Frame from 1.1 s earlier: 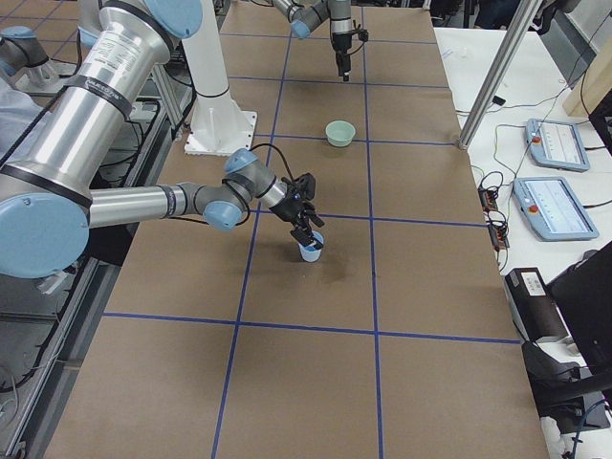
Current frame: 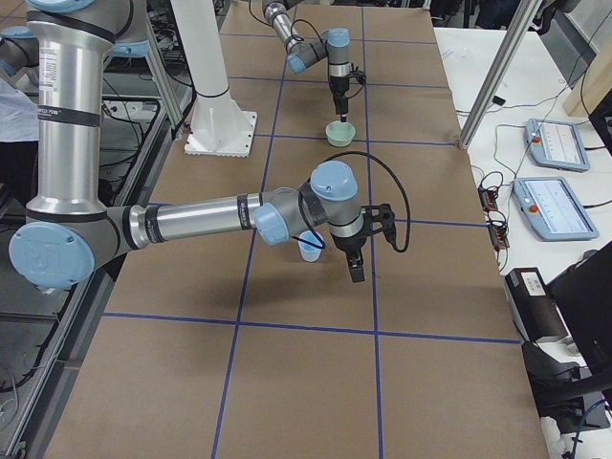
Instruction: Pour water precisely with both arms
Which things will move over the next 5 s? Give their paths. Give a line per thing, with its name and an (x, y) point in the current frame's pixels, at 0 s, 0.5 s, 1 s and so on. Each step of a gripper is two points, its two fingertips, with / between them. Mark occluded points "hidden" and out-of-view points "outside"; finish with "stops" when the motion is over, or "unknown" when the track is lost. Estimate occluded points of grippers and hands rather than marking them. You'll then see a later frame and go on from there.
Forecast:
pale green bowl: (340, 133) (340, 133) (341, 132) (343, 130) (349, 110) (352, 80) (351, 58) (344, 51) stops
robot's left gripper: (342, 115)/(347, 123) (340, 120)/(344, 127) (340, 125)/(342, 129) (343, 126)/(343, 126) (356, 101)/(356, 101) (361, 71)/(361, 71) (356, 50)/(356, 51) (349, 43)/(349, 43) stops

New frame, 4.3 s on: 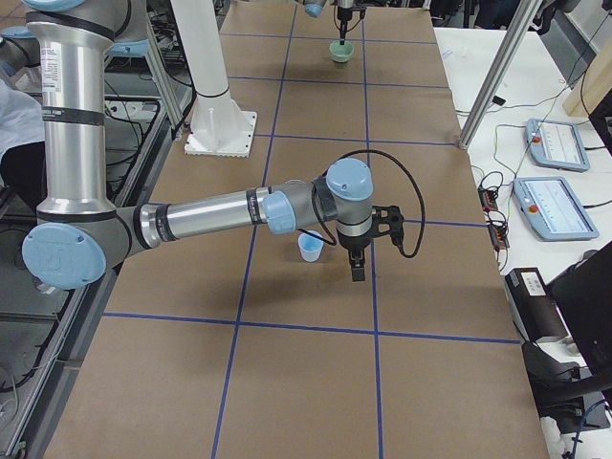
robot's left gripper: (347, 45)/(347, 45) (348, 44)/(347, 48) (354, 35)/(352, 42) (361, 17)/(357, 26) outside/(364, 3) outside stops
robot's right gripper: (356, 246)/(359, 277) (357, 245)/(360, 276) (352, 250)/(354, 281) (343, 264)/(345, 296) (336, 270)/(334, 302) (329, 271)/(323, 303) (322, 276)/(315, 308) (323, 276)/(315, 308) (328, 273)/(320, 305) stops

